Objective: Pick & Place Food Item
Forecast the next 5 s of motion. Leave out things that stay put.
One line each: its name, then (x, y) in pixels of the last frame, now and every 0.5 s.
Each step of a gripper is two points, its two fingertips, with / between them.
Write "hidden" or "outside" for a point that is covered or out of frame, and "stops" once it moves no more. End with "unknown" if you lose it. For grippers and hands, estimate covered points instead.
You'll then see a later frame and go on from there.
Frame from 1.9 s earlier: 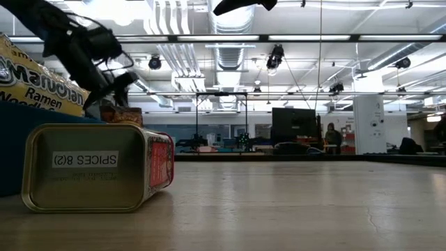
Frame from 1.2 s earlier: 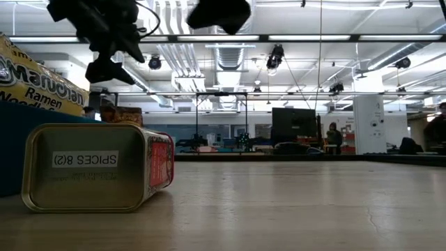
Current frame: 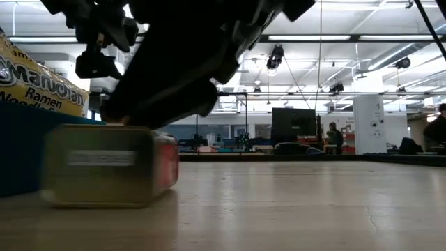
red and gold spice tin: (110, 166) (226, 160) (258, 158) (264, 158) stops
robot's left gripper: (119, 79)/(126, 53) (118, 72)/(125, 45) (124, 60)/(131, 31) (124, 59)/(132, 30) (123, 57)/(128, 27) (127, 45)/(125, 9) stops
robot's right gripper: (111, 138)/(126, 152) (211, 161)/(217, 158) (230, 67)/(253, 77) (251, 74)/(280, 86) (245, 72)/(273, 85) (225, 69)/(251, 85) (222, 66)/(247, 83) (231, 72)/(258, 88) (245, 89)/(278, 100) (241, 122)/(291, 129) (239, 151)/(290, 155)

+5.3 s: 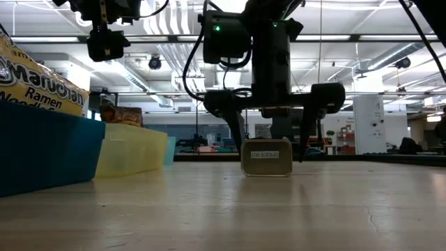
red and gold spice tin: (267, 158) (267, 157) (267, 157) (267, 157) (224, 113) (213, 59) hidden hidden hidden hidden (219, 15)
robot's left gripper: (127, 46)/(125, 11) (127, 46)/(125, 11) (127, 46)/(125, 11) (127, 46)/(125, 11) (127, 46)/(125, 11) (127, 46)/(125, 11) (127, 46)/(125, 11) (127, 46)/(125, 11) (132, 48)/(143, 17) (122, 69)/(151, 51) (121, 70)/(152, 54)
robot's right gripper: (243, 159)/(296, 160) (245, 159)/(299, 160) (243, 157)/(296, 160) (245, 155)/(284, 158) (222, 123)/(260, 134) (189, 56)/(222, 82) outside/(240, 20) outside outside outside/(232, 14) (228, 10)/(236, 35)

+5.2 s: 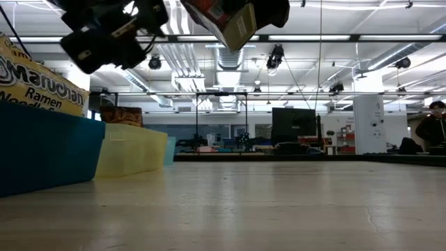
red and gold spice tin: (219, 15) (209, 19) (208, 20) (209, 20) (210, 21) (206, 21) (196, 13) (191, 15) (187, 19) (167, 32) (114, 62)
robot's left gripper: (132, 59)/(161, 40) (165, 25)/outside (178, 18)/outside (184, 13)/outside (177, 19)/outside (175, 32)/outside (175, 36)/outside (174, 35)/outside (180, 29)/(197, 6) (160, 38)/(176, 15) (108, 70)/(127, 58)
robot's right gripper: (228, 11)/(235, 36) (215, 16)/(226, 43) (211, 11)/(223, 41) (208, 11)/(220, 41) (214, 11)/(226, 42) (212, 9)/(224, 41) outside/(208, 33) (192, 9)/(205, 38) (189, 8)/(203, 38) outside/(205, 36) outside/(212, 33)

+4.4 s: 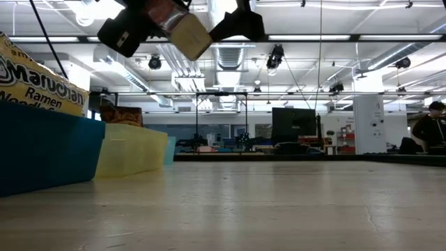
red and gold spice tin: (178, 25) (121, 59) (84, 74) (55, 68) (26, 61) hidden hidden hidden hidden hidden hidden
clear jar with white lid: hidden hidden hidden hidden hidden hidden hidden (83, 135) (94, 135) (106, 135) (110, 135)
robot's left gripper: (170, 34)/(187, 10) (115, 65)/(133, 51) (76, 81)/(95, 76) (49, 67)/(68, 61) (13, 64)/(36, 61) outside/(23, 91) (10, 114)/(37, 113) (22, 119)/(52, 116) (48, 138)/(76, 136) (51, 144)/(78, 143) (41, 142)/(87, 140)
robot's right gripper: outside/(205, 38) outside/(212, 33) outside/(212, 33) outside/(215, 36) (200, 3)/(217, 39) stops

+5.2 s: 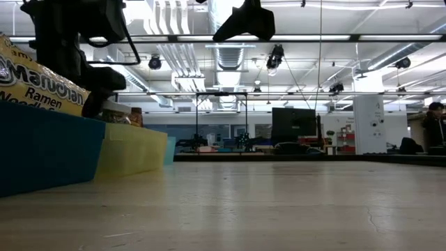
robot's left gripper: (41, 139)/(90, 136) (69, 101)/(110, 83) (118, 36)/(126, 28) (119, 19)/(119, 19) outside outside (104, 3)/outside (92, 37)/(90, 34) (99, 45)/(98, 43) (108, 71)/(107, 69) (107, 69)/(106, 66)
robot's right gripper: (199, 2)/(215, 38) (201, 4)/(214, 34) outside outside outside outside outside outside outside outside (366, 2)/(364, 3)

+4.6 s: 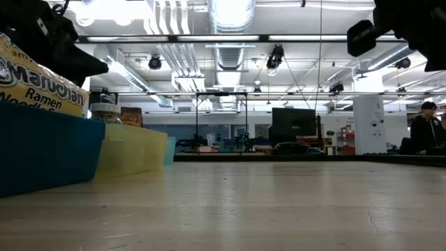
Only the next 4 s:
robot's left gripper: (108, 69)/(107, 67) (106, 72)/(105, 70) (107, 75)/(106, 73) (111, 79)/(110, 78) stops
robot's right gripper: outside (356, 15)/(354, 16) (342, 25)/(341, 26) stops

